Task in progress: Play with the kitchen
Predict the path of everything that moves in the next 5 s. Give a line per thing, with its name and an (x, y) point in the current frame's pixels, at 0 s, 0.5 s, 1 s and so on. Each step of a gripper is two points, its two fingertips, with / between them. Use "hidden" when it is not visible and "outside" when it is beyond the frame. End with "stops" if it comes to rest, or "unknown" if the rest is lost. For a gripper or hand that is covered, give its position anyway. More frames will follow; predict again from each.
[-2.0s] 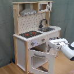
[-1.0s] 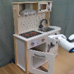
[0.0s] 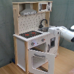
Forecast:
gripper: (50, 27)/(55, 27) (51, 24)/(56, 23) (52, 20)/(58, 19) (53, 17)/(59, 17) (54, 15)/(60, 14) (54, 12)/(60, 12) (54, 11)/(59, 11) (52, 11)/(57, 11) (50, 9)/(55, 9) (48, 9)/(53, 8) (46, 9)/(51, 8)

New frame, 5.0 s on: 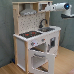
white toy microwave door: (45, 7) (45, 7) (45, 7) (45, 7) (45, 7) (45, 7) (46, 7) (46, 7) (47, 7) stops
gripper: (46, 9)/(51, 8) (44, 9)/(48, 9) (41, 9)/(45, 8) (39, 10)/(43, 9) (41, 10)/(41, 10) (41, 10)/(41, 10) (42, 10)/(42, 10) (43, 10)/(43, 10) (45, 10)/(45, 10) (45, 9)/(47, 9) (45, 8)/(48, 8)

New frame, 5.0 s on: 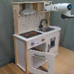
gripper: (45, 8)/(48, 8) (49, 1)/(53, 2) outside outside outside outside outside outside outside outside outside

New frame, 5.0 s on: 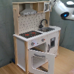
gripper: outside outside outside/(52, 0) outside/(52, 2) outside/(50, 4) outside/(49, 4) outside/(47, 5) outside/(45, 7) (44, 1)/(43, 8) (43, 1)/(41, 8) (42, 1)/(40, 8)

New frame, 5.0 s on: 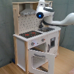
white toy microwave door: (48, 7) (48, 7) (48, 7) (48, 7) (48, 7) (49, 7) (50, 7) (50, 7) (51, 7) (51, 7) (52, 7)
gripper: (42, 1)/(40, 8) (41, 4)/(41, 4) (41, 5)/(41, 5) (42, 7)/(42, 7) (45, 7)/(45, 7) (48, 7)/(48, 7) (49, 7)/(49, 7) (51, 7)/(51, 7) (52, 7)/(52, 7) (53, 7)/(53, 7) (54, 7)/(54, 7)

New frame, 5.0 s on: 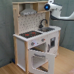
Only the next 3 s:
white toy microwave door: (52, 7) (53, 7) (53, 7) (54, 7) (55, 7) stops
gripper: (54, 7)/(54, 7) (55, 7)/(55, 7) (56, 7)/(56, 7) (57, 7)/(57, 7) (57, 7)/(57, 7) (57, 7)/(57, 7) (56, 7)/(56, 7)

